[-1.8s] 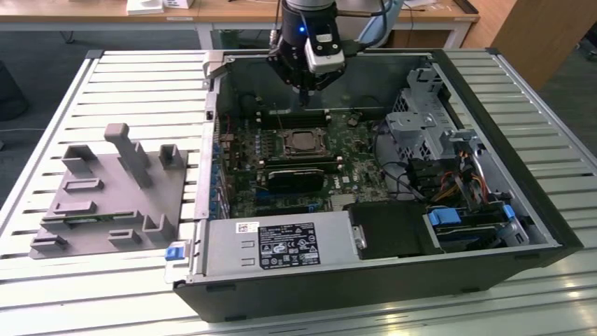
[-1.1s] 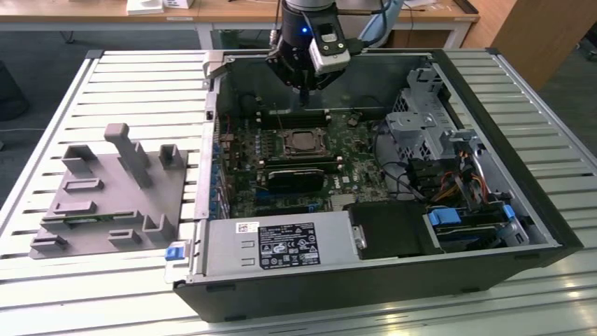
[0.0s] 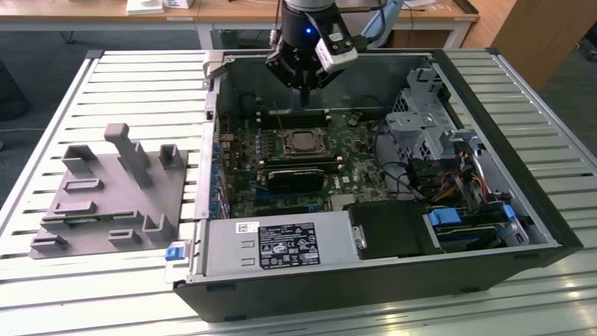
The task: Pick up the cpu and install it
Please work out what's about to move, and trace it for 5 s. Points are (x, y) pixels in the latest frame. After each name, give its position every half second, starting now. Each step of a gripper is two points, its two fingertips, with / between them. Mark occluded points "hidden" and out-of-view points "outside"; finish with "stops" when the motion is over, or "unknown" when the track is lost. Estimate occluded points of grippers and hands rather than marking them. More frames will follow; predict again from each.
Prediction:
gripper: (304, 117)/(303, 117) (302, 118)/(302, 118) (299, 118)/(299, 118) (297, 118)/(296, 118) (296, 120)/(296, 120) (296, 120)/(295, 120) (295, 121)/(295, 121) (292, 121)/(292, 121) (288, 123)/(288, 123) (283, 127)/(283, 127) (281, 129)/(280, 129)

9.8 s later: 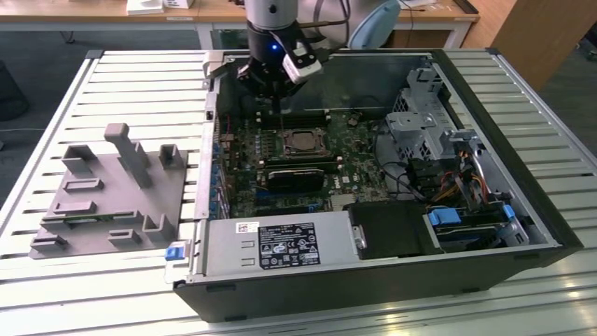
thin metal CPU socket lever: (282, 120) (283, 120) (284, 120) (288, 120) (293, 121) (298, 122) stops
gripper: (276, 124)/(275, 125) (278, 124)/(278, 125) (280, 125)/(280, 125) (285, 124)/(285, 125) (291, 125)/(291, 125) (292, 124)/(291, 124) (293, 125)/(292, 125) (294, 127)/(294, 127) stops

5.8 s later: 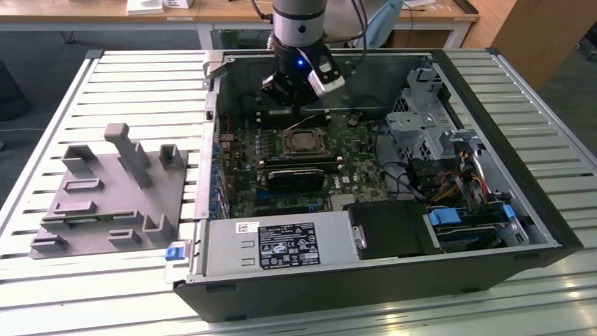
gripper: (295, 130)/(295, 130) (296, 130)/(296, 130) (297, 131)/(297, 131) (299, 132)/(299, 132) (300, 131)/(300, 131) (302, 130)/(301, 130) (304, 130)/(304, 130) (306, 130)/(306, 130) stops

